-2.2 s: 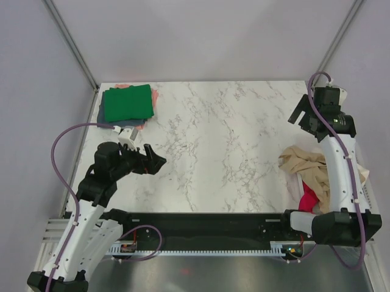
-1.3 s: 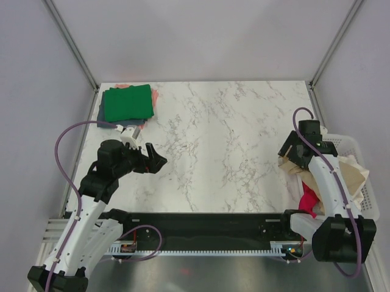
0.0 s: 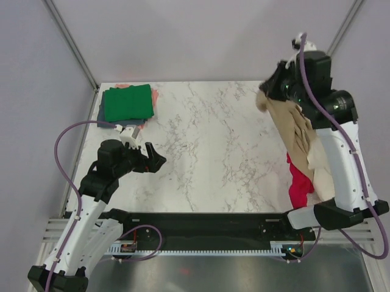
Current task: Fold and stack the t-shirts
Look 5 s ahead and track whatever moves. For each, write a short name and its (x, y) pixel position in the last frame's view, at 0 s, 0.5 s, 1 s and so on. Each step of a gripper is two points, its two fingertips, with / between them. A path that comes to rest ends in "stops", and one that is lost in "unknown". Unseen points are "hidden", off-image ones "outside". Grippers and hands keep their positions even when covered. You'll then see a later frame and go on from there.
tan t-shirt: (300, 139) (224, 117) (227, 156) (227, 159) (226, 158) (191, 150) (178, 152) (175, 155) (174, 158) (174, 160) (174, 163)
red t-shirt: (301, 184) (283, 173) (286, 177) (286, 177) (285, 176) (300, 156) (321, 174) (330, 186) stops
cream t-shirt: (325, 169) (303, 156) (306, 146) (306, 145) (305, 144) (294, 139) (291, 137) (291, 137) (291, 138) (292, 137) (298, 139)
robot's left gripper: (147, 157)/(165, 159) (145, 158)/(163, 159) (159, 160)/(176, 162) (194, 160)/(211, 165) (203, 159)/(206, 159) (171, 140)/(171, 140) (161, 142)/(161, 142) (159, 159)/(165, 158) stops
robot's right gripper: (264, 86)/(264, 86) (259, 105)/(281, 107) (260, 147)/(281, 151) (274, 158)/(296, 164) (288, 162)/(288, 162) (320, 137)/(320, 137) (373, 146)/(375, 148) (308, 129)/(330, 143) (279, 132)/(301, 138) (295, 141)/(297, 141) (323, 135)/(323, 135)

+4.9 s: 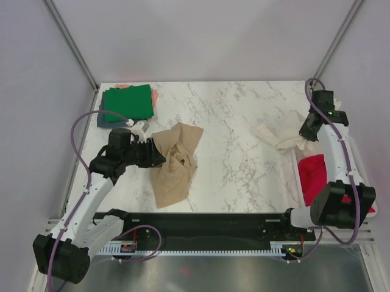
tan t-shirt: (174, 163) (174, 163) (174, 163) (174, 163) (174, 163) (173, 163) (173, 161) (187, 164) (212, 173) (212, 176) (209, 173)
cream t-shirt: (292, 135) (318, 153) (337, 175) (341, 180) stops
robot's left gripper: (159, 159)/(165, 159) (160, 160)/(166, 160) (160, 160)/(167, 161) (132, 155)/(152, 151) (116, 160)/(135, 153) (106, 167)/(125, 157) (104, 168)/(123, 157) (107, 167)/(125, 157) (137, 161)/(152, 156) (169, 137)/(185, 135) (191, 134)/(200, 134)
robot's right gripper: (308, 138)/(308, 138) (375, 143)/(375, 143) (324, 151)/(340, 169) (267, 125)/(286, 133) (160, 188)/(180, 180) (150, 202)/(165, 196) (163, 199)/(163, 199) (221, 159)/(221, 159) (262, 164)/(262, 164) (258, 171)/(258, 171) (254, 173)/(254, 173)

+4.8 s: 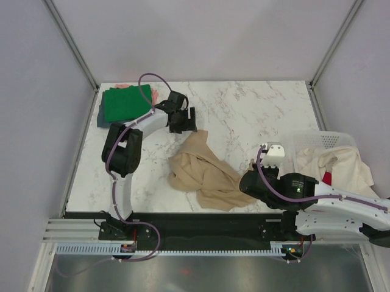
tan t-shirt: (211, 176) (207, 169) (186, 130) (185, 147) (150, 182) (135, 169) (136, 177) (137, 180) (141, 181) (178, 180) (202, 179)
robot's left gripper: (183, 132)/(197, 131) (197, 137)/(197, 137) (114, 92)/(114, 92) (103, 116)/(103, 116) (65, 105)/(65, 105) (132, 97)/(132, 97) (136, 135)/(136, 135) (136, 145)/(136, 145) (136, 146)/(136, 146) (143, 149)/(143, 149) (150, 161)/(150, 161)
robot's right gripper: (253, 173)/(253, 173) (254, 172)/(254, 172) (278, 113)/(278, 113) (326, 101)/(326, 101) outside (232, 102)/(240, 100) (162, 194)/(174, 183) (149, 218)/(161, 206) (168, 210)/(168, 210) (244, 155)/(249, 156) (218, 170)/(237, 168)

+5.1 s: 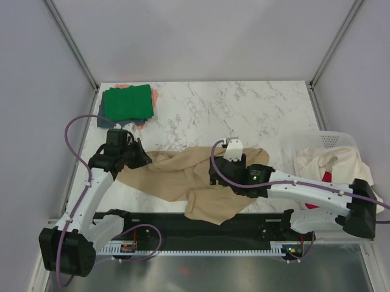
tan t-shirt: (202, 179) (202, 179) (202, 179) (202, 179) (202, 179) (202, 179) (197, 180) (189, 171) (216, 169) (217, 160) (196, 166)
robot's left gripper: (151, 161)/(151, 161) (153, 160)/(153, 160) (154, 160)/(154, 160) (154, 159)/(154, 159) (154, 159)/(154, 159) (154, 159)/(154, 159) (149, 153)/(149, 153) (108, 132)/(108, 132) (67, 151)/(67, 151) (98, 84)/(98, 84) (148, 121)/(160, 117)
robot's right gripper: (213, 173)/(231, 172) (208, 184)/(222, 182) (214, 185)/(217, 185) (214, 185)/(219, 185) (212, 189)/(222, 187) (220, 189)/(220, 189) (231, 173)/(231, 173) (284, 132)/(284, 132) (386, 115)/(386, 115) (344, 54)/(344, 54) (239, 84)/(256, 82)

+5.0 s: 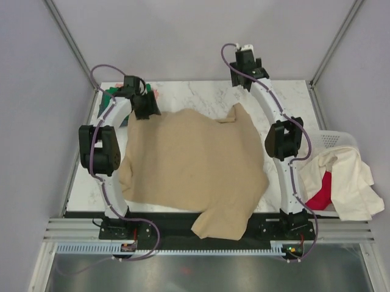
robot's left gripper: (149, 117)/(160, 113) (138, 129)/(150, 125) (143, 161)/(153, 158) (146, 161)/(155, 158) (147, 161)/(157, 158) stops
robot's right gripper: (239, 81)/(256, 78) (237, 98)/(254, 99) (223, 116)/(235, 119) (221, 109)/(233, 112) (227, 109)/(227, 109) (218, 106)/(218, 106) (223, 106)/(236, 108) (224, 102)/(234, 104) (228, 107)/(228, 107) (218, 94)/(218, 94) (208, 99)/(220, 100)

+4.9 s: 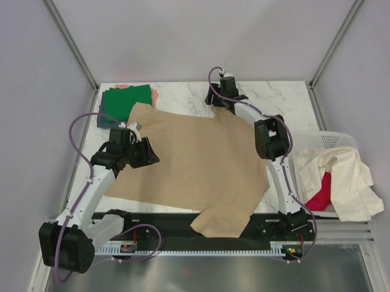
tan t-shirt: (195, 165) (195, 165) (198, 160) (207, 146) (211, 139) stops
robot's left gripper: (150, 162)/(159, 159) (148, 161)/(157, 158) (151, 155)/(160, 151) (163, 133)/(170, 128) (149, 132)/(159, 127) (126, 178)/(134, 169) (125, 176)/(131, 167) (130, 166)/(130, 166) (130, 166)/(130, 166) (133, 165)/(133, 165) (135, 166)/(135, 166)
robot's right gripper: (207, 100)/(217, 101) (229, 107)/(243, 109) (236, 130)/(248, 132) (241, 99)/(252, 102) (243, 103)/(256, 106) (240, 162)/(258, 166) (246, 172)/(264, 178) (244, 186)/(263, 194) (240, 200)/(253, 205) (249, 201)/(249, 201) (258, 192)/(258, 192)

